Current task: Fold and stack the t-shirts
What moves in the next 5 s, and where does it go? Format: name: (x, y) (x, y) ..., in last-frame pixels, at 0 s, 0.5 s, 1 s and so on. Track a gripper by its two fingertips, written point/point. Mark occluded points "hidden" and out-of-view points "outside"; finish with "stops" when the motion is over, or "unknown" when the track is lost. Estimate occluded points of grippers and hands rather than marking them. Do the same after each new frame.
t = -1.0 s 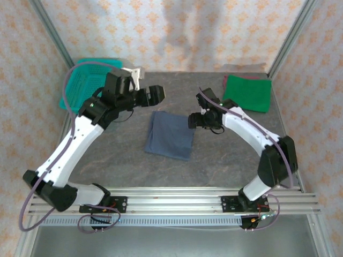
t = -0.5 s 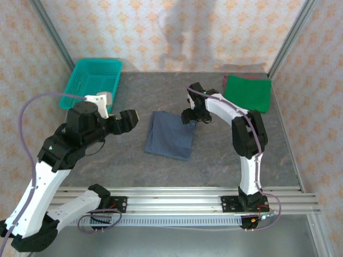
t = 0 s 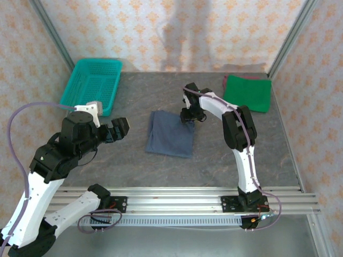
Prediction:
folded blue t-shirt: (171, 134) (177, 132) (196, 111) (215, 90) (226, 85) (233, 85) (240, 89) (245, 90) stops
robot's left gripper: (104, 124)/(126, 121) (105, 127)/(127, 123) (113, 123)/(134, 119) (113, 125)/(134, 121) (111, 126)/(132, 122) (110, 125)/(132, 122) (105, 129)/(128, 127) (104, 135)/(126, 134) (108, 135)/(130, 135) (98, 131)/(121, 127) (87, 134)/(108, 128)
robot's right gripper: (185, 122)/(193, 121) (195, 118)/(195, 118) (216, 90)/(217, 90) (222, 72)/(223, 72) (232, 67)/(233, 67) (242, 68)/(242, 68) (258, 72)/(258, 72) (263, 73)/(264, 73) (256, 71)/(272, 75) (254, 96)/(272, 106) (246, 133)/(263, 143)

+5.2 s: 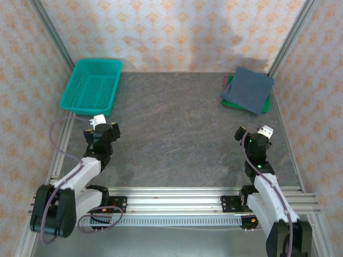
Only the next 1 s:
robot's left gripper: (91, 129)/(111, 124) (102, 123)/(121, 121) (102, 122)/(121, 119)
robot's right gripper: (244, 129)/(261, 138) (237, 123)/(254, 129) (239, 116)/(256, 123)

